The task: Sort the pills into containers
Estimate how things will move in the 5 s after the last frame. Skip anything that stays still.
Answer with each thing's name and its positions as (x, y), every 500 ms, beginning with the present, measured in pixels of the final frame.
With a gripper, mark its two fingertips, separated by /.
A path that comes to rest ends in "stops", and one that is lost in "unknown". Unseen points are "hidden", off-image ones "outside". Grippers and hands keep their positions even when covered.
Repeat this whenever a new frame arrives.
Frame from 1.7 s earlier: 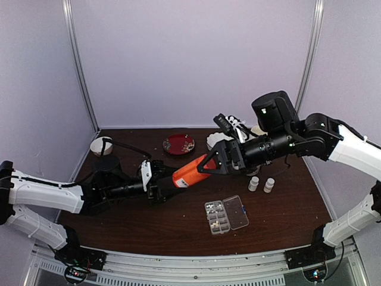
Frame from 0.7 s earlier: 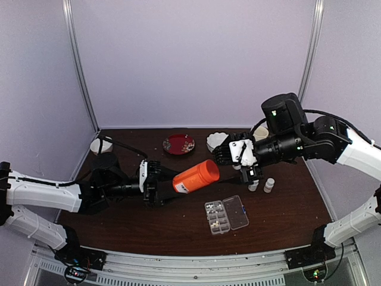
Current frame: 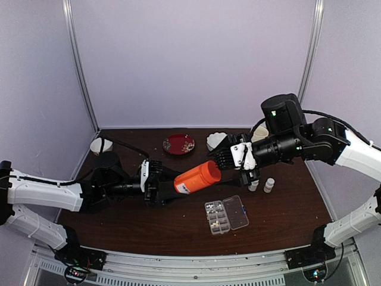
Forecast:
orange pill bottle: (198, 178) (198, 178) (197, 179) (197, 184) (202, 183) (212, 176) (224, 171) (225, 172) stops
robot's left gripper: (185, 177)/(186, 194) (185, 177)/(186, 194) (185, 177)/(187, 194) (186, 183)/(187, 200) (185, 183)/(187, 199) (165, 158)/(177, 186) (141, 154)/(162, 167) (132, 160)/(154, 168) (136, 161)/(157, 168) (135, 164)/(153, 169) (139, 168)/(150, 171)
robot's right gripper: (215, 183)/(208, 155) (212, 183)/(206, 162) (209, 181)/(206, 161) (207, 184)/(213, 172) (206, 185)/(215, 176) (215, 171)/(224, 162) (227, 166)/(236, 158) (229, 173)/(236, 165) (222, 169)/(236, 154) (223, 145)/(242, 130) (217, 141)/(235, 129)

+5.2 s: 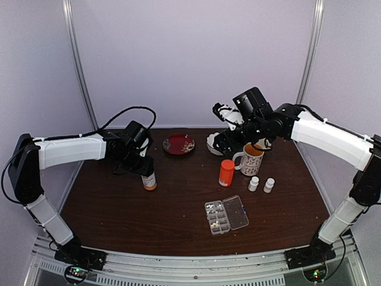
grey pill bottle with white and orange label: (148, 178) (170, 191) (173, 194) (174, 195) (174, 195) (174, 195) (174, 195) (174, 195) (174, 195) (175, 193) (176, 179)
robot's left gripper: (141, 169)/(152, 171) (161, 179)/(171, 184) (164, 183)/(179, 191) (156, 178)/(176, 188) (129, 177)/(149, 180) (123, 178)/(143, 181) (123, 178)/(143, 180) (123, 177)/(143, 180) (123, 177)/(143, 180) (124, 178)/(144, 182) (134, 174)/(148, 184)
robot's right gripper: (215, 146)/(232, 134) (205, 168)/(220, 153) (203, 184)/(217, 168) (198, 184)/(211, 169) (173, 187)/(188, 173) (166, 186)/(183, 173) (165, 189)/(181, 177) (165, 189)/(181, 177) (168, 192)/(180, 182) (169, 190)/(179, 181) (175, 170)/(186, 162)

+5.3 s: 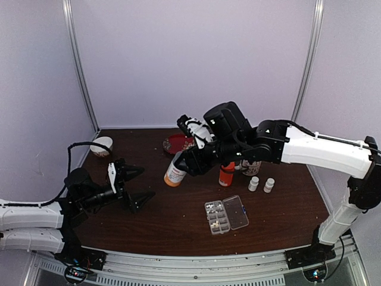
grey pill bottle with white and orange label: (177, 170) (164, 166) (161, 164) (160, 163) (160, 163) (161, 165) (164, 172) (166, 178) (167, 178) (168, 179) (170, 183)
grey bottle cap: (183, 159) (173, 156) (171, 153) (170, 152) (171, 152) (172, 155) (176, 164) (179, 170) (180, 171) (181, 172) (184, 177)
robot's left gripper: (145, 169)/(155, 193) (152, 159)/(162, 184) (154, 159)/(164, 181) (156, 163)/(162, 178) (154, 161)/(161, 178) (155, 163)/(161, 178) (158, 171)/(162, 188) (160, 174)/(163, 192) (161, 174)/(164, 192) (162, 176)/(165, 193) (165, 181)/(167, 198)
robot's right gripper: (176, 164)/(188, 157) (169, 159)/(179, 154) (166, 156)/(175, 151) (166, 157)/(175, 151) (166, 157)/(176, 151) (166, 163)/(181, 152) (176, 160)/(191, 151) (175, 172)/(190, 164) (175, 174)/(186, 168) (177, 178)/(184, 170) (185, 189)/(184, 172)

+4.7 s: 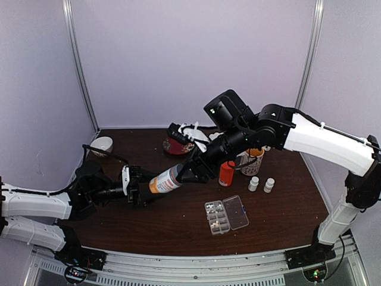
grey bottle cap: (182, 172) (185, 180) (182, 174) (183, 174) (183, 174) (183, 174) (184, 175) (185, 180) (187, 181) (186, 177) (186, 177)
robot's right gripper: (178, 180)/(183, 168) (188, 191)/(182, 172) (194, 196)/(187, 157) (182, 160)/(194, 138) (176, 175)/(191, 165) (177, 177)/(187, 170) (181, 183)/(184, 169) (190, 190)/(181, 172) (193, 189)/(183, 172) (196, 196)/(181, 158) (191, 157)/(199, 124)

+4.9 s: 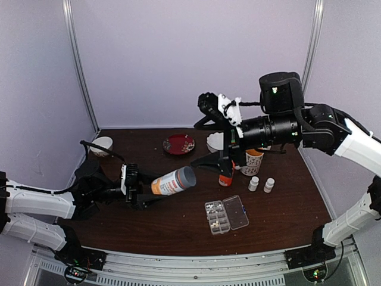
grey pill bottle with white and orange label: (173, 182) (172, 181) (172, 181) (172, 181) (172, 181) (172, 182) (173, 185) (174, 189) (183, 206) (193, 216) (201, 219)
grey bottle cap: (186, 177) (186, 176) (186, 176) (186, 176) (186, 176) (187, 177) (187, 180) (204, 177) (215, 177) (224, 185) (231, 193)
robot's left gripper: (166, 178)/(167, 195) (166, 177)/(167, 194) (166, 177)/(167, 194) (166, 177)/(167, 194) (166, 177)/(167, 195) (166, 178)/(167, 195) (167, 181)/(167, 198) (166, 186)/(167, 201) (176, 202)/(177, 217) (186, 211)/(189, 225) (192, 216)/(195, 230)
robot's right gripper: (191, 163)/(196, 127) (185, 176)/(200, 161) (179, 178)/(193, 168) (182, 178)/(191, 171) (181, 183)/(191, 173) (184, 185)/(190, 173) (192, 189)/(184, 171) (211, 186)/(204, 166) (216, 188)/(214, 167) (222, 189)/(228, 178) (227, 198)/(236, 192)

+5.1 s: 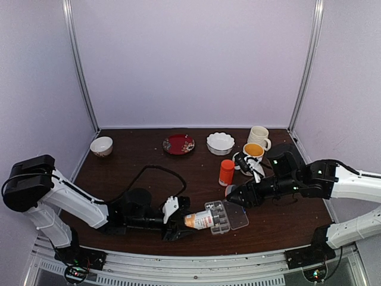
grey pill bottle with white and orange label: (201, 219) (206, 222) (209, 222) (209, 223) (209, 222) stops
grey bottle cap: (232, 193) (223, 206) (219, 214) (219, 216) (220, 218) stops
robot's left gripper: (193, 217)/(196, 230) (198, 219)/(201, 232) (200, 219)/(203, 232) stops
robot's right gripper: (227, 198)/(236, 192) (220, 210)/(226, 206) (215, 217)/(222, 214) (214, 220)/(221, 217) (216, 222)/(223, 219) (216, 224)/(223, 220) (214, 220)/(221, 215) (214, 221)/(222, 217) (214, 222)/(221, 218) (213, 224)/(221, 220) (215, 225)/(223, 220)

